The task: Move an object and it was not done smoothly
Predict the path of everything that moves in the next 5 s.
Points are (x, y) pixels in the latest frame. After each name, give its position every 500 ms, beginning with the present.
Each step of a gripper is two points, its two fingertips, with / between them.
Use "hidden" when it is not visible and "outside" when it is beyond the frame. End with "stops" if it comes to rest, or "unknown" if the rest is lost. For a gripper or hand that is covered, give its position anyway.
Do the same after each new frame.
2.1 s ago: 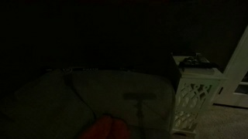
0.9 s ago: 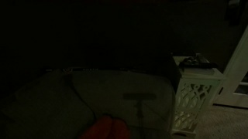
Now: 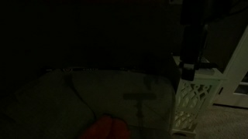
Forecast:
red garment: (105, 132) (105, 132) (105, 132) (105, 132) (105, 132) (105, 132) (105, 132) (105, 132) (106, 131) hidden (88, 122)
gripper: (193, 68)/(186, 77) (152, 80)/(136, 82) (127, 113)/(110, 120) (118, 134)/outside outside outside outside outside outside outside (84, 104)/(83, 103)

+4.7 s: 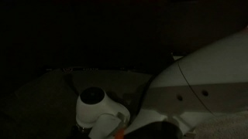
red garment: hidden (88, 122) (94, 112) (101, 102) (114, 82) (116, 83) (117, 83) (119, 84) (121, 84) (120, 88) (119, 92)
gripper: (86, 137)/(85, 137) (84, 91)/(83, 90) (88, 88)/(87, 87) (103, 46)/(102, 46) (121, 16)/(120, 15) (124, 16)/(124, 15) (142, 5)/(141, 4) (140, 6)/(140, 5) (124, 24)/(123, 24) (124, 42)/(123, 41) (133, 40)/(127, 38)

